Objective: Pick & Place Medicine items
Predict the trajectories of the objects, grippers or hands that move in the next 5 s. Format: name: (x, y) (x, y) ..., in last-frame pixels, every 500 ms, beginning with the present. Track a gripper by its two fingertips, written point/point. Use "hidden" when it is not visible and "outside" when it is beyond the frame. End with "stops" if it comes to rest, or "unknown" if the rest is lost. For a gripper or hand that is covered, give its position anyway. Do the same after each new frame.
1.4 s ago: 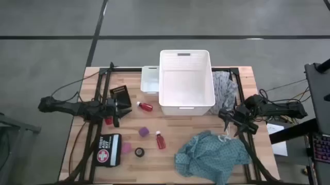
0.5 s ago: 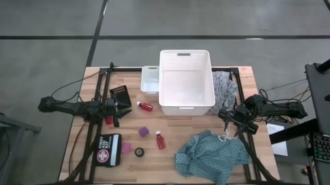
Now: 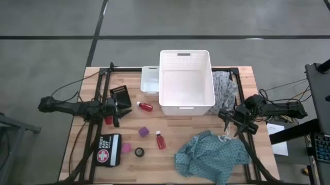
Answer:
robot's left gripper: (131, 106)/(132, 110) (131, 106)/(132, 110) (131, 106)/(132, 110) (131, 106)/(132, 110) (131, 106)/(132, 110) (131, 106)/(132, 110) (131, 106)/(132, 110) (131, 106)/(132, 110) (131, 106)/(131, 110) (132, 104)/(132, 108) (138, 113)/(141, 116)

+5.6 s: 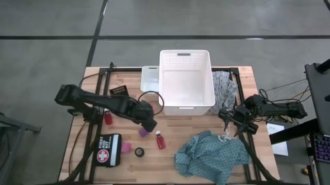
robot's left gripper: (145, 119)/(149, 121) (144, 122)/(151, 128) (142, 124)/(149, 131) (140, 128)/(147, 135) (141, 129)/(147, 135) (142, 130)/(147, 135) (143, 130)/(148, 134) (131, 115)/(137, 119) (120, 101)/(127, 102) (116, 93)/(122, 97) (115, 90)/(121, 94)

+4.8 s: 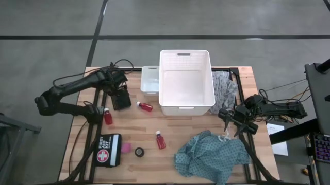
robot's left gripper: (114, 92)/(120, 95) (115, 90)/(120, 94) (115, 92)/(120, 97) (117, 93)/(122, 98) (118, 94)/(122, 99) (117, 94)/(123, 99) (117, 94)/(123, 100) (117, 91)/(124, 97) (119, 104)/(128, 107) (126, 126)/(134, 130) (133, 135)/(140, 140)

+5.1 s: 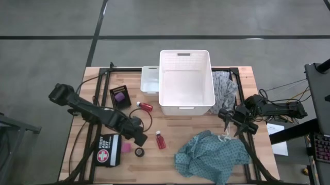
black bandage roll: (139, 152) (139, 152) (139, 152) (139, 152) (139, 152) (139, 152) (139, 151) (139, 151) (139, 151) (137, 149) (131, 128)
robot's left gripper: (134, 136)/(141, 141) (137, 142)/(142, 150) (142, 147)/(146, 158) (139, 151)/(142, 162) (140, 149)/(142, 160) (139, 147)/(142, 157) (140, 146)/(142, 157) (140, 146)/(142, 156) (140, 147)/(142, 155) (140, 147)/(142, 154) (134, 137)/(138, 142)

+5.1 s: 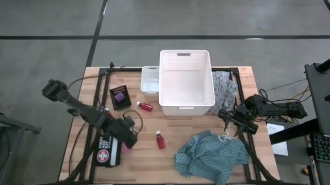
black bandage roll: (129, 122) hidden hidden hidden hidden hidden hidden hidden hidden (123, 102) hidden
robot's left gripper: (133, 133)/(136, 138) (125, 124)/(130, 128) (118, 119)/(123, 122) (119, 101)/(123, 105) (118, 100)/(121, 105) (121, 98)/(124, 104) (120, 100)/(122, 105) (121, 99)/(124, 105) (121, 98)/(125, 106) (123, 95)/(127, 102) (121, 106)/(127, 112)

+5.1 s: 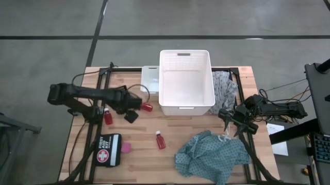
pink bandage roll: (126, 147) (126, 147) hidden hidden hidden hidden hidden hidden hidden hidden (138, 117)
robot's left gripper: (120, 110)/(128, 116) (118, 134)/(127, 138) (120, 145)/(129, 148) (122, 144)/(131, 148) (123, 144)/(132, 147) (123, 144)/(132, 148) (122, 146)/(130, 149) (123, 146)/(130, 149) (131, 137)/(137, 142) (133, 120)/(138, 126) (134, 111)/(138, 117)

